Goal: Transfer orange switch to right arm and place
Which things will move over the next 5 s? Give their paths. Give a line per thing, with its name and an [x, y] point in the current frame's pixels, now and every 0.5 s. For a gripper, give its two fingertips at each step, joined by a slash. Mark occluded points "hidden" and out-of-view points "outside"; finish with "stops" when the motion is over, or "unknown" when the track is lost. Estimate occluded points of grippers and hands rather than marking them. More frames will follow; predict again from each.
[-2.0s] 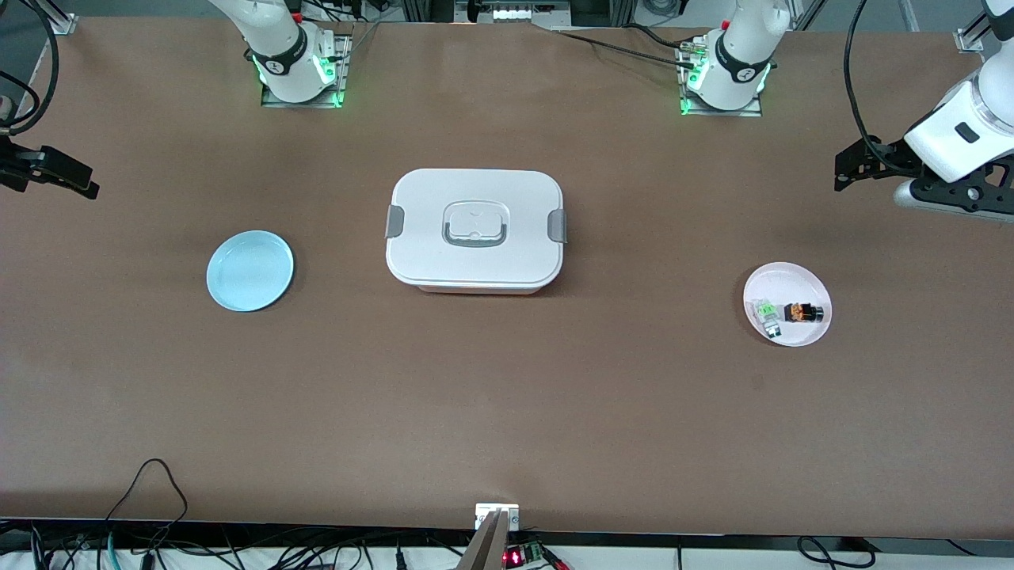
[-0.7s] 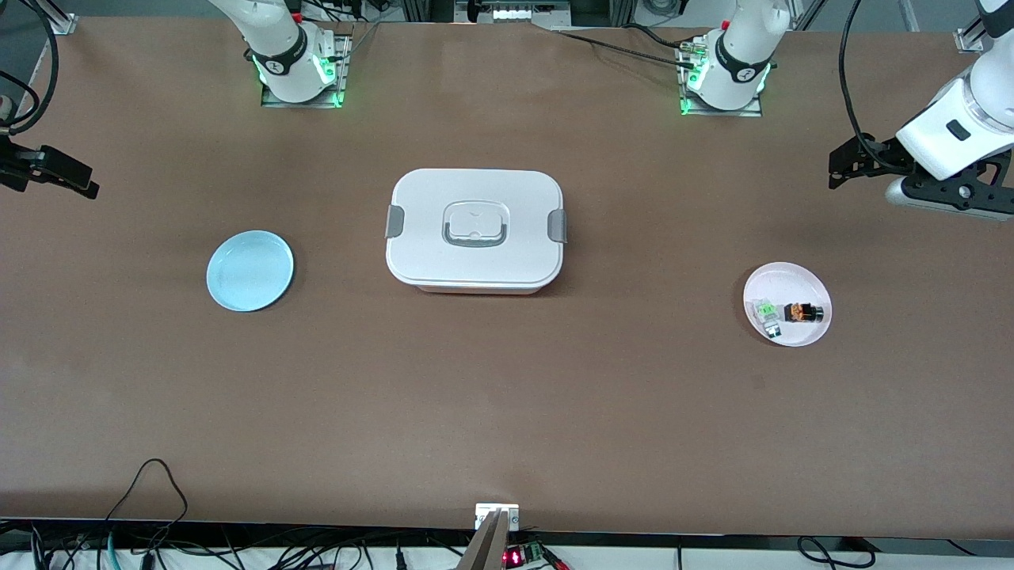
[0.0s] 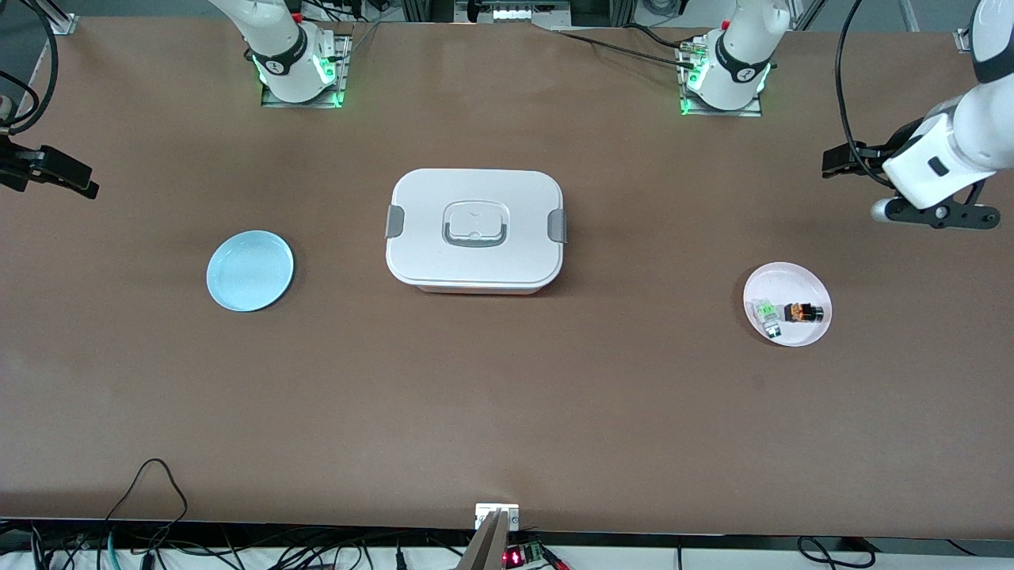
robot's left gripper: [826, 172]/[886, 178] [822, 196]/[881, 202] [846, 245]/[900, 245] [803, 301]/[850, 305] [790, 316]/[833, 319] [790, 316]/[833, 319] [788, 314]/[830, 316] [787, 313]/[828, 315] [790, 315]/[821, 316] [790, 314]/[821, 317] [803, 304]/[837, 310]
robot's right gripper: [27, 187]/[92, 194] [27, 187]/[92, 194] [31, 190]/[95, 197] [39, 195]/[102, 202] [50, 199]/[113, 205] [48, 200]/[110, 207] [46, 201]/[108, 208] [46, 201]/[107, 209] [44, 202]/[105, 209] [47, 204]/[106, 211] [63, 211]/[116, 219]

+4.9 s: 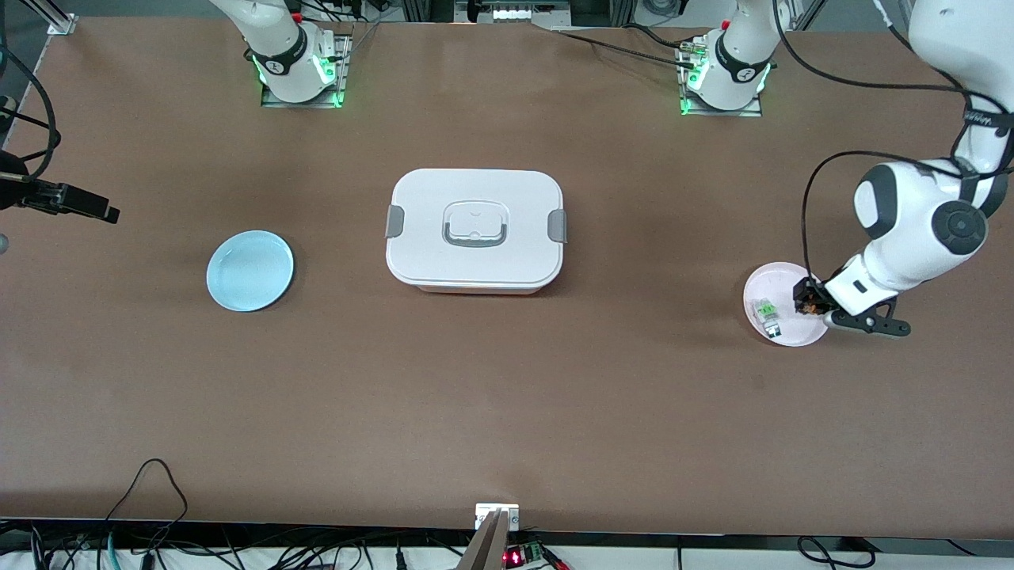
orange and black switch: [810, 304] [824, 297] [781, 270] [697, 251] [607, 257] [517, 263] [468, 248] [441, 238] [429, 231] stops
robot's left gripper: [797, 306]/[831, 311] [816, 297]/[853, 310] [764, 259]/[789, 280] [684, 221]/[695, 250] [590, 246]/[589, 287] [514, 239]/[512, 285] [463, 221]/[463, 267] [437, 211]/[439, 258] [425, 205]/[428, 252] stops
robot's right gripper: [59, 209]/[113, 217] [95, 215]/[142, 220] [164, 223]/[197, 224] [241, 236]/[248, 237] [281, 228]/[277, 231] [336, 221]/[335, 220] [359, 217]/[353, 220] [393, 218]/[389, 222] [427, 211]/[426, 215] [430, 211]/[430, 214] [434, 210]/[434, 212]

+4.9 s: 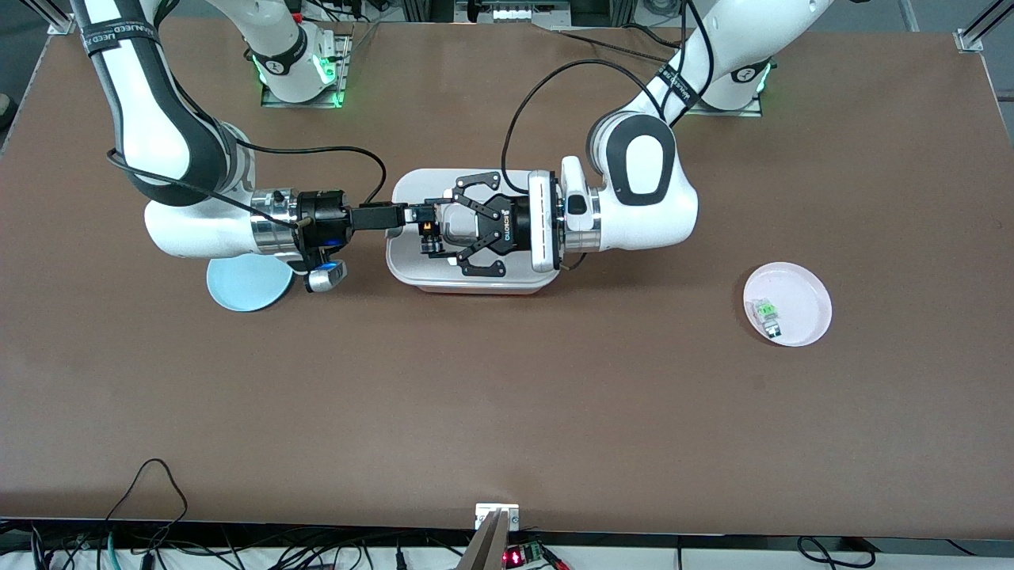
orange and black switch: [429, 231] [431, 231] [435, 230] [427, 235] [364, 254] [301, 263] [244, 272] [235, 278] [241, 271] [247, 266] [252, 266]
robot's left gripper: [425, 206]/[429, 253] [426, 207]/[430, 253] [431, 198]/[435, 259] [439, 196]/[445, 261] [501, 201]/[501, 263] [592, 197]/[590, 251] [658, 186]/[672, 234] [729, 184]/[776, 218] [810, 194]/[874, 211] [822, 192]/[885, 200] [824, 190]/[890, 197]
robot's right gripper: [433, 210]/[433, 212] [435, 212]/[434, 213] [439, 209]/[438, 210] [435, 217]/[436, 215] [363, 244]/[372, 241] [288, 253]/[304, 248] [221, 267]/[239, 257] [215, 282]/[225, 265] [224, 281]/[228, 263] [230, 277]/[233, 260] [239, 277]/[242, 260]

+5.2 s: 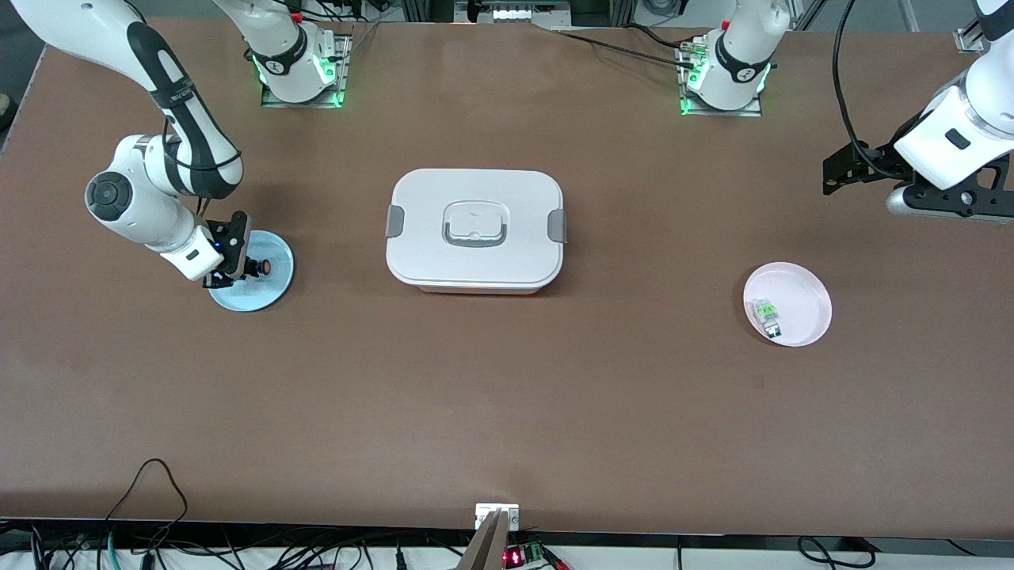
robot's right gripper: [239, 278]/[242, 261] [235, 282]/[240, 261] [213, 289]/[228, 250] [183, 298]/[216, 257] [181, 291]/[231, 264] [163, 244]/[220, 240] [113, 231]/[175, 233] [67, 224]/[127, 234] [59, 226]/[117, 233] [35, 198]/[97, 206] [42, 177]/[103, 185]

